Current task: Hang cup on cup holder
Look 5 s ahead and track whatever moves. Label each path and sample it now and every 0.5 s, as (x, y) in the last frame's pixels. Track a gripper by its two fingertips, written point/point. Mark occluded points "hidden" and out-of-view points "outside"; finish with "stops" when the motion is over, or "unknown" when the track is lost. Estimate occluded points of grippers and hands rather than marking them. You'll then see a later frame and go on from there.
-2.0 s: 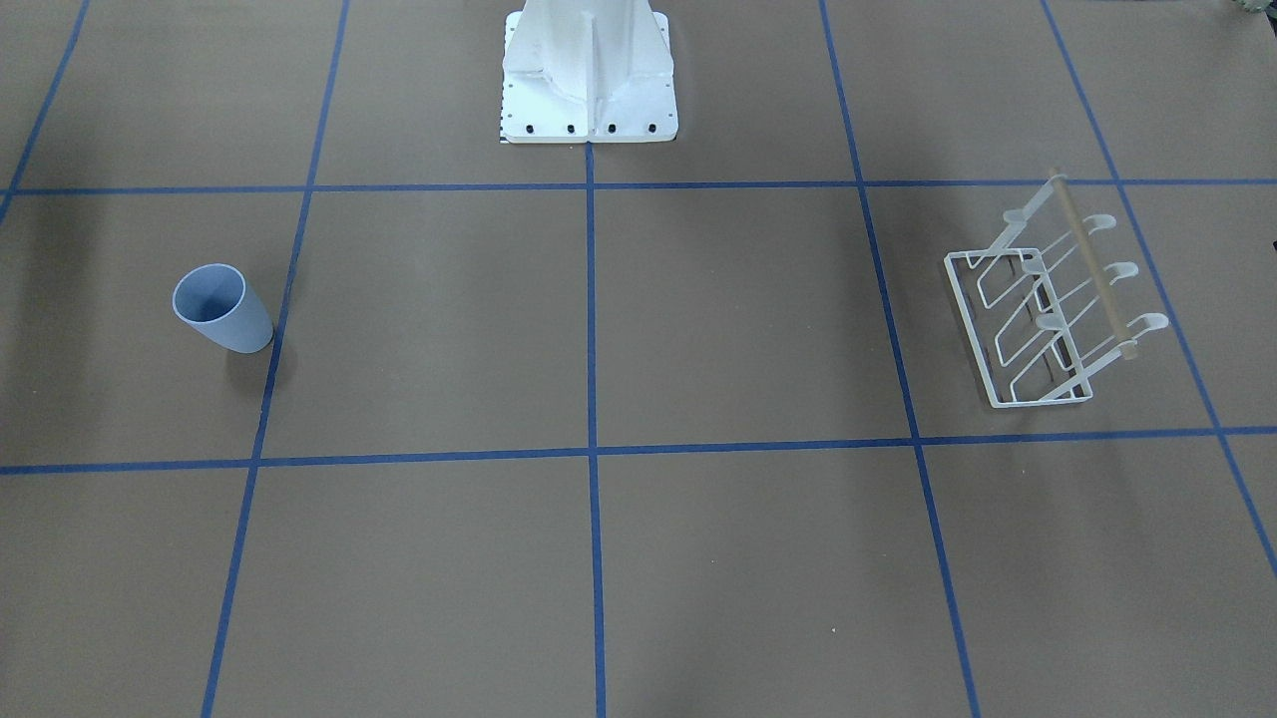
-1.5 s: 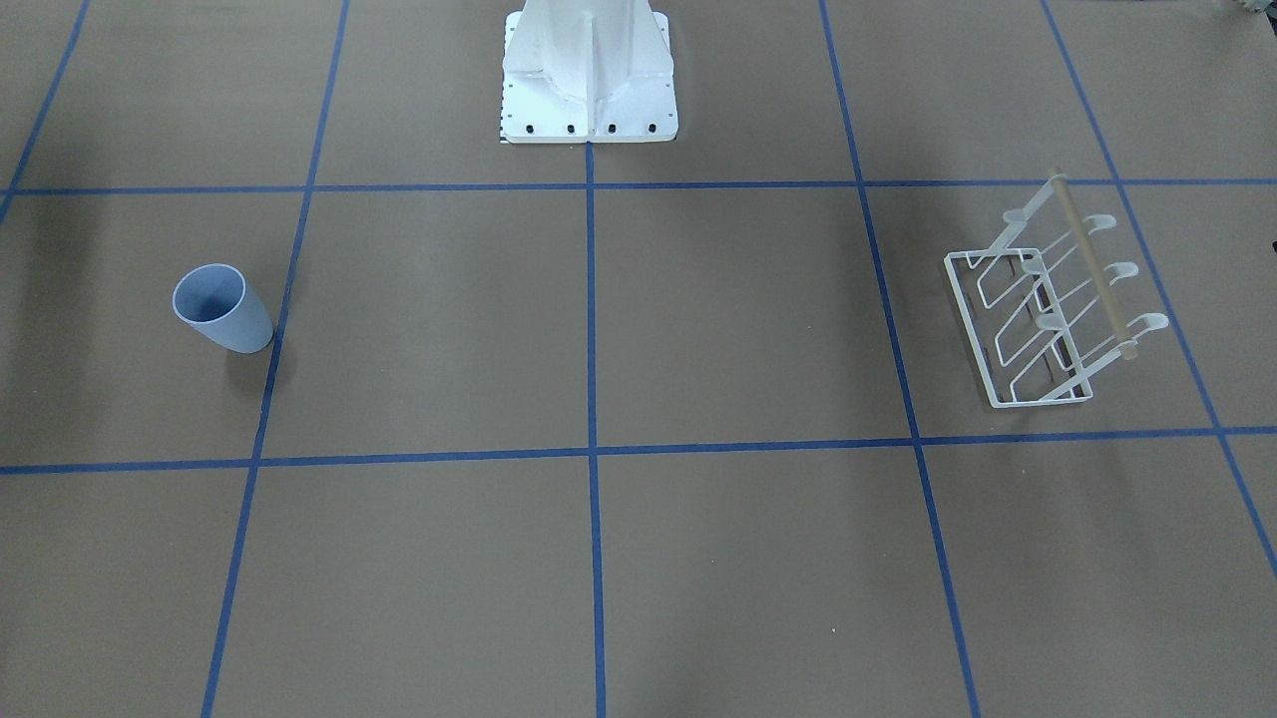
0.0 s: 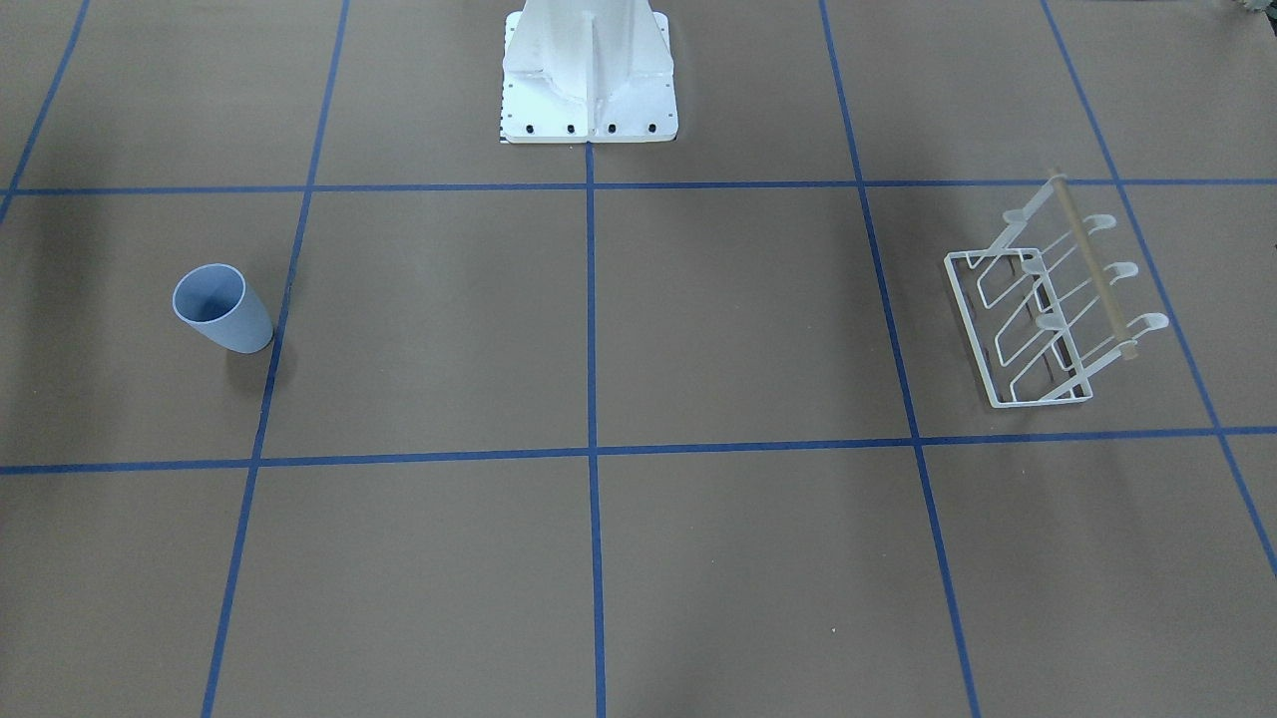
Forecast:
light blue cup: (223, 309) (223, 309) (223, 309) (223, 309) (223, 309) (224, 308) (227, 297) (263, 297) (303, 293) (387, 246) (472, 199)
robot's left gripper: outside outside outside outside outside outside outside outside/(1254, 251) (1202, 282)/(1128, 261) (1010, 286)/(947, 262) (853, 253)/(797, 229)
robot's right gripper: outside (18, 291)/outside (164, 282)/(92, 300) (193, 288)/(120, 305) (215, 294)/(147, 311) (207, 304)/(184, 310) (190, 295)/(186, 296) (221, 292)/(217, 293) (298, 291)/(295, 292) (391, 254)/(388, 255) (457, 209)/(454, 211)

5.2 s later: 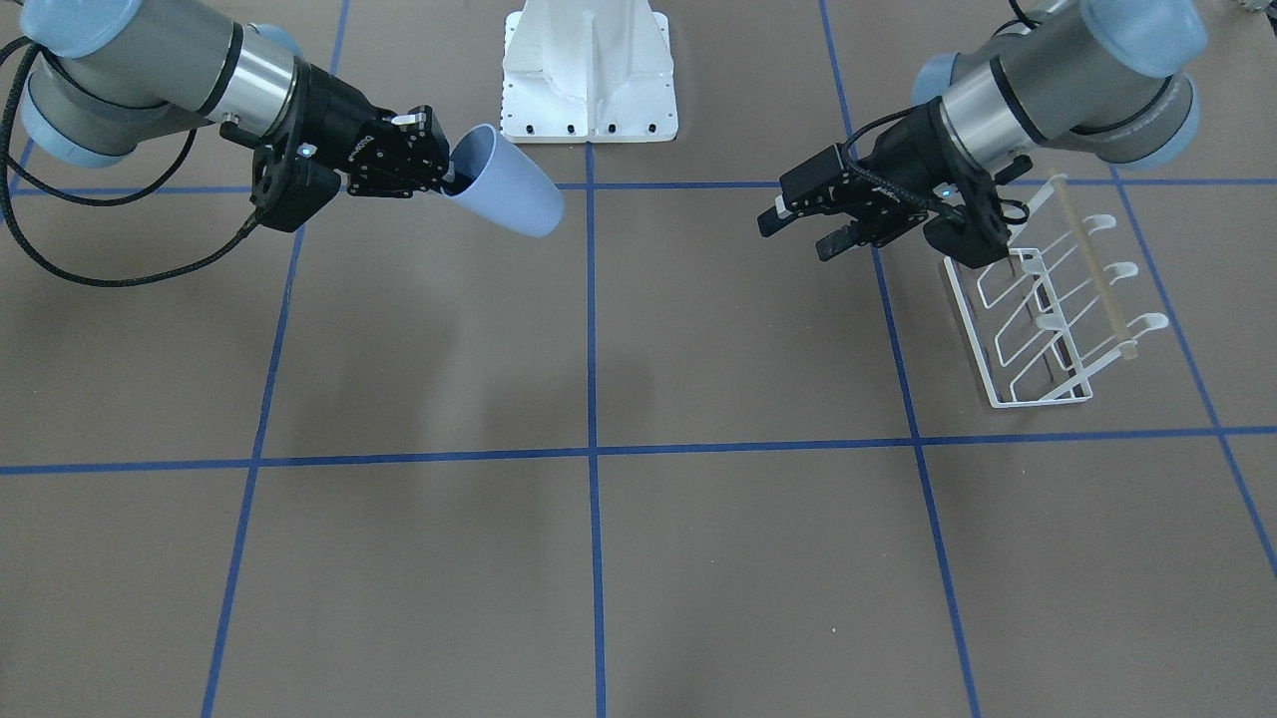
light blue cup: (503, 182) (524, 150) (544, 119) (555, 87) (567, 56) (581, 36) (597, 36) (613, 36) (620, 36) stops
robot's left gripper: (821, 251)/(767, 227) (752, 225)/(712, 195) (694, 178)/(677, 143) (684, 131)/(679, 96) (677, 102)/(681, 69) (670, 82)/(676, 53) (671, 71)/(679, 42) (664, 64)/(670, 36) (659, 57)/(663, 29) (651, 52)/(653, 31) (654, 46)/(657, 24)
robot's right gripper: (469, 192)/(466, 194) (494, 155)/(492, 157) (512, 130)/(511, 132) (522, 100)/(522, 102) (543, 52)/(543, 55) (560, 43)/(560, 46) (577, 49)/(576, 52) (590, 50)/(590, 53) (593, 52)/(593, 55) (598, 48)/(597, 53) (549, 31)/(555, 76)

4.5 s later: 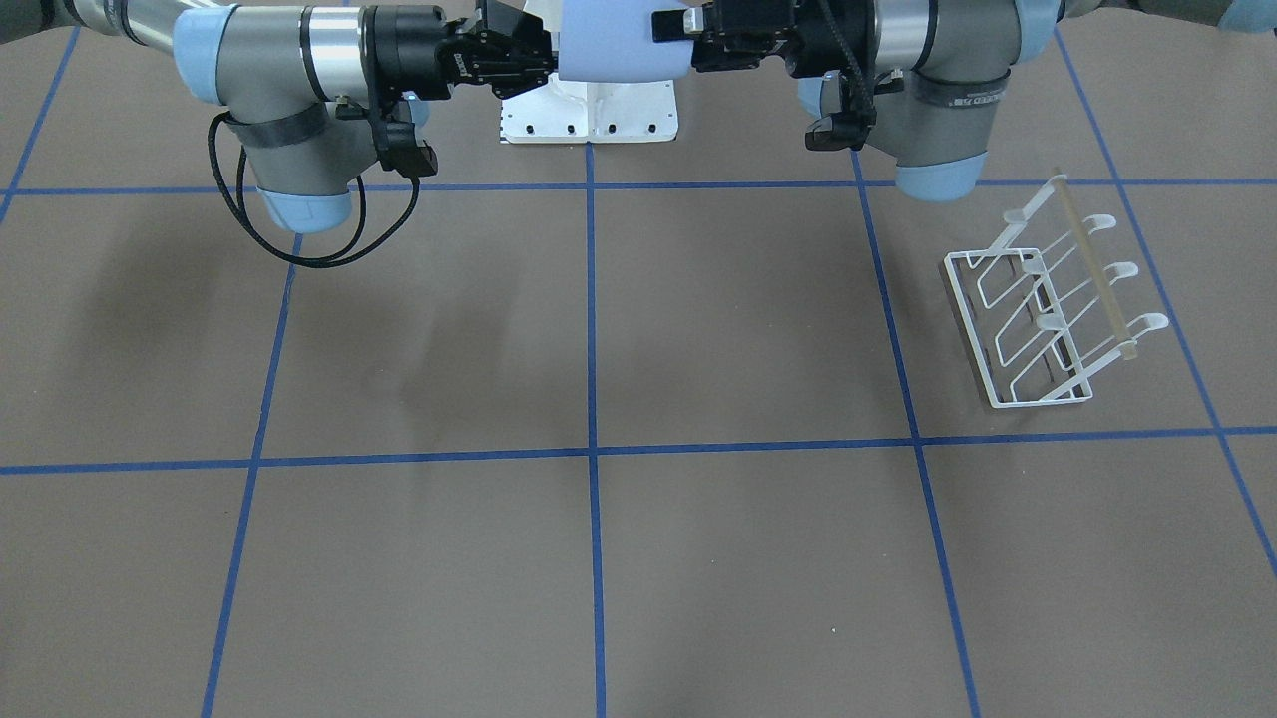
light blue cup: (623, 36) (628, 34) (696, 72) (820, 175) (948, 267) (1059, 303) (1111, 306) (1115, 282) (1119, 258) (1105, 279) (1089, 307)
robot's left gripper: (651, 52)/(653, 31) (654, 46)/(657, 24) (699, 72)/(710, 44) (828, 175)/(839, 141) (1012, 288)/(994, 261) (1144, 312)/(1102, 290) (1157, 284)/(1103, 271) (1143, 248)/(1080, 244) (1178, 229)/(1105, 229) (1163, 274)/(1091, 274) (1138, 293)/(1070, 292)
robot's right gripper: (598, 48)/(597, 53) (549, 31)/(555, 76) (437, 76)/(454, 137) (321, 224)/(320, 288) (197, 347)/(158, 400) (63, 417)/outside outside outside outside outside outside

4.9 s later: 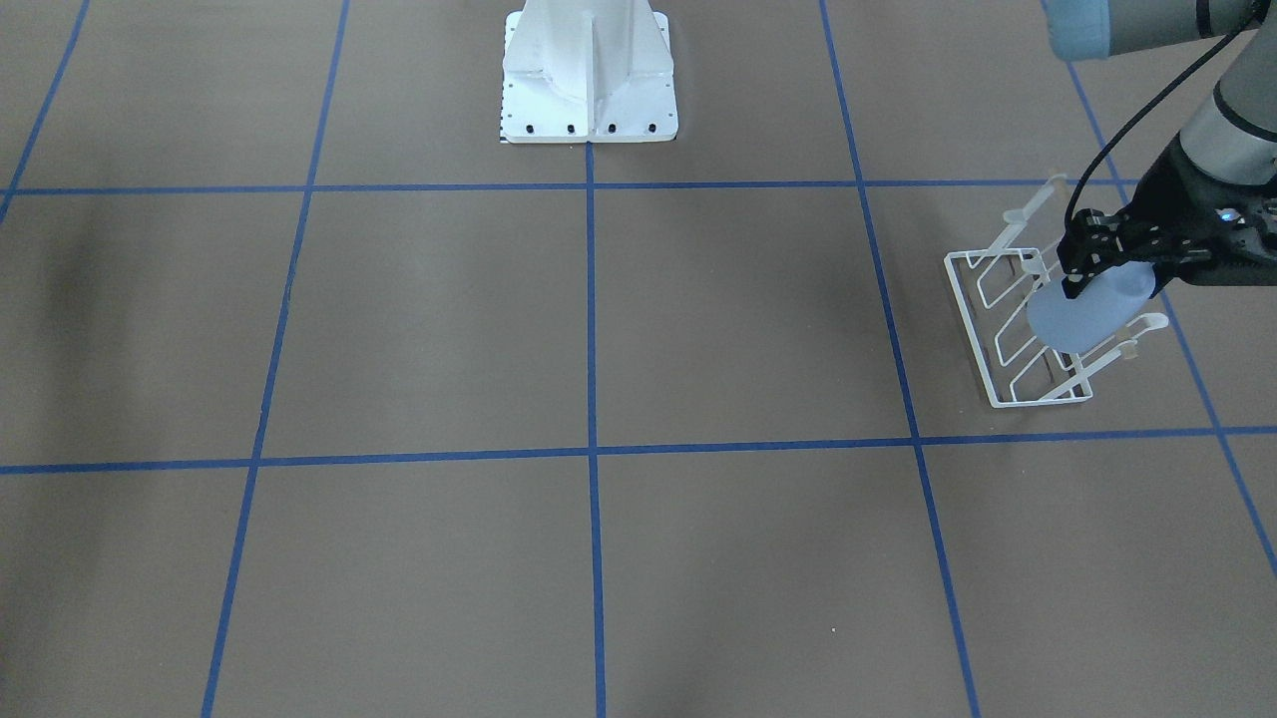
light blue cup: (1091, 305) (1076, 315) (1060, 325) (1055, 333) (1037, 340) (1016, 347) stops
robot's left gripper: (1142, 289)/(1074, 289) (1114, 298)/(1048, 297) (1106, 309)/(1042, 308) (1104, 326)/(1042, 325) (1108, 323)/(1028, 320) (1135, 308)/(1053, 296) outside/(1240, 285) outside outside outside outside

